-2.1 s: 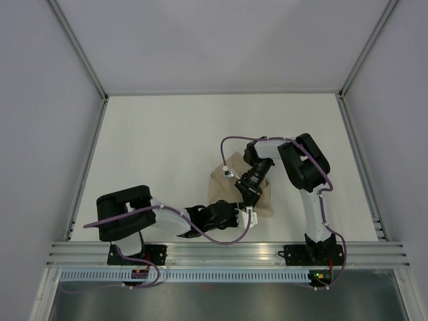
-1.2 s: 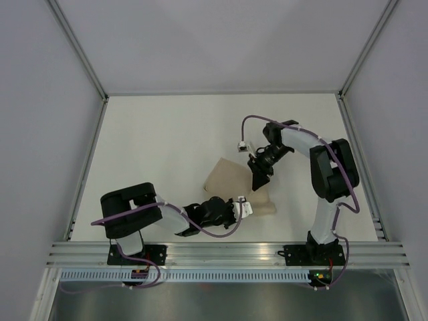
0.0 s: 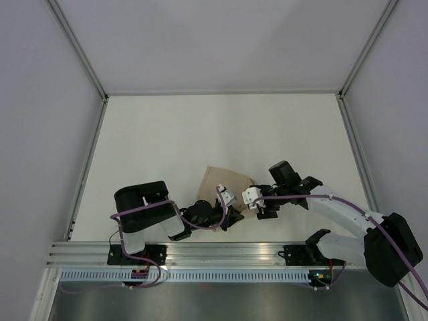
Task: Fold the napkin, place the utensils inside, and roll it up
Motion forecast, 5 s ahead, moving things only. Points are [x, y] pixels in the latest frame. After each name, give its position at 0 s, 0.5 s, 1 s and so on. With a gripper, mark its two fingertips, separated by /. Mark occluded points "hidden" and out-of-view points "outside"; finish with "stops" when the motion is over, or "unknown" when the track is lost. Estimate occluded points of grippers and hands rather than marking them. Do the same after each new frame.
beige cloth napkin: [227, 194] [226, 194] [226, 194] [221, 190] [215, 186] [221, 188] [234, 192] [237, 196] [237, 196] [239, 195] [240, 193]
robot's left gripper: [243, 215]/[244, 216] [244, 216]/[244, 216] [234, 210]/[238, 215] [217, 183]/[223, 186] [190, 158]/[197, 159] [197, 154]/[204, 157] [224, 179]/[229, 187] [231, 203]/[233, 215] [235, 208]/[236, 220] [240, 210]/[240, 216] [244, 212]/[244, 212]
robot's right gripper: [256, 216]/[252, 199] [251, 219]/[248, 209] [247, 214]/[246, 211] [242, 211]/[241, 207] [229, 206]/[229, 203] [229, 204]/[228, 202] [238, 213]/[238, 213] [245, 216]/[245, 216] [245, 216]/[246, 216] [245, 216]/[246, 216] [248, 209]/[250, 204]

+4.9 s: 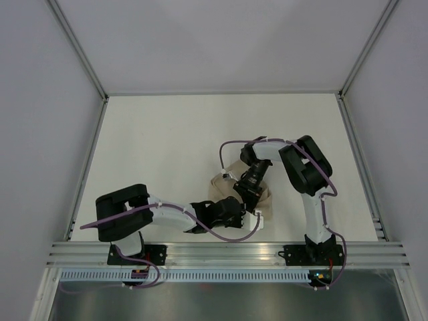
robot's left gripper: [243, 213]/[243, 213] [247, 212]/[247, 212] [250, 210]/[250, 210] [249, 209]/[249, 209] [249, 209]/[249, 209] [247, 201]/[248, 204] [234, 176]/[237, 180] [212, 153]/[218, 159] [232, 183]/[236, 193] [240, 194]/[242, 208] [241, 197]/[242, 205]
robot's right gripper: [248, 214]/[250, 212] [250, 175]/[254, 167] [266, 182]/[269, 171] [262, 213]/[260, 198] [260, 213]/[258, 202] [256, 208]/[256, 205] stops

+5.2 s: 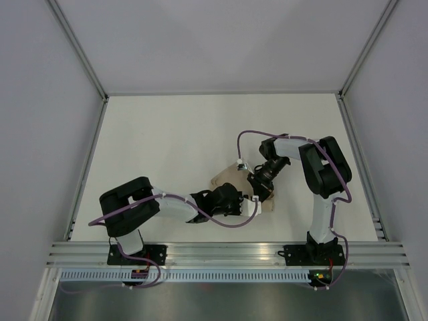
robot's left gripper: [242, 201]/[242, 203] [246, 201]/[247, 203] [247, 198]/[248, 200] [249, 199]/[249, 200] [249, 199]/[249, 200] [248, 196]/[249, 199] [235, 175]/[238, 180] [207, 148]/[216, 155] [219, 163]/[227, 172] [239, 177]/[243, 193] [240, 184]/[242, 200]
robot's right gripper: [255, 206]/[256, 204] [257, 196]/[258, 189] [268, 175]/[272, 165] [261, 207]/[263, 191] [259, 207]/[259, 194] [259, 201]/[259, 197] [257, 201]/[257, 197] [251, 197]/[251, 193] stops

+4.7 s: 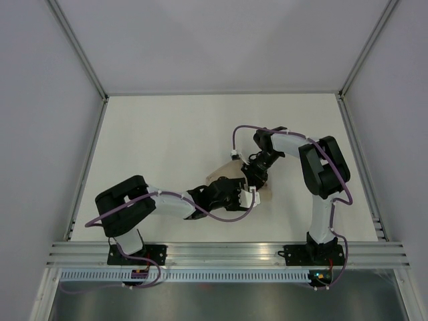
robot's left gripper: [241, 183]/[243, 199] [241, 184]/[243, 198] [243, 187]/[244, 192] [245, 188]/[247, 193] [249, 187]/[250, 190] [249, 187]/[250, 190] [251, 188]/[251, 191] [251, 190]/[252, 192] [249, 188]/[250, 191] [236, 182]/[239, 187] [211, 144]/[223, 151]
robot's right gripper: [250, 195]/[250, 193] [250, 195]/[250, 193] [250, 195]/[250, 193] [253, 195]/[255, 187] [262, 173]/[268, 163] [266, 188]/[271, 174] [259, 199]/[260, 183] [259, 191]/[259, 186] stops

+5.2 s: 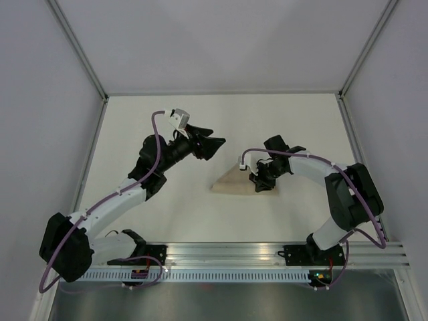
robot's left gripper: [213, 130]/[225, 139] [206, 130]/[224, 142] [227, 160]/[241, 179] [234, 176]/[241, 197] [239, 182]/[242, 193] [242, 185]/[244, 189] [247, 187]/[249, 191] [250, 187]/[251, 190] [250, 191]/[250, 192] stops
robot's right gripper: [256, 190]/[256, 187] [254, 189]/[254, 187] [253, 189]/[254, 187] [253, 188]/[254, 187] [253, 188]/[254, 186] [254, 189]/[256, 185] [260, 176]/[265, 165] [265, 193]/[269, 177] [259, 199]/[261, 183] [260, 197]/[261, 187] [260, 195]/[260, 191]

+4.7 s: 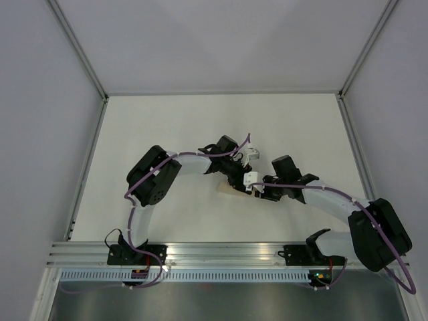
beige cloth napkin: [248, 187] [247, 187] [248, 187] [250, 187] [251, 187] [251, 189] [251, 189] [251, 188] [249, 191] [248, 195] [248, 197]
robot's left gripper: [249, 191]/[251, 194] [243, 187]/[247, 192] [227, 168]/[233, 173] [227, 160]/[237, 169] [238, 171]/[247, 189] [247, 179]/[250, 198] [253, 183]/[254, 194] [254, 188]/[255, 193] [252, 191]/[253, 195] [254, 196]/[255, 199] [255, 197]/[256, 200]
robot's right gripper: [260, 196]/[261, 189] [259, 195]/[260, 191] [260, 194]/[260, 190] [260, 192]/[259, 190] [259, 192]/[259, 189] [259, 191]/[259, 189] [259, 191]/[259, 189] [260, 191]/[261, 184] [273, 170]/[278, 160] [265, 198]/[268, 181] [261, 202]/[262, 188]

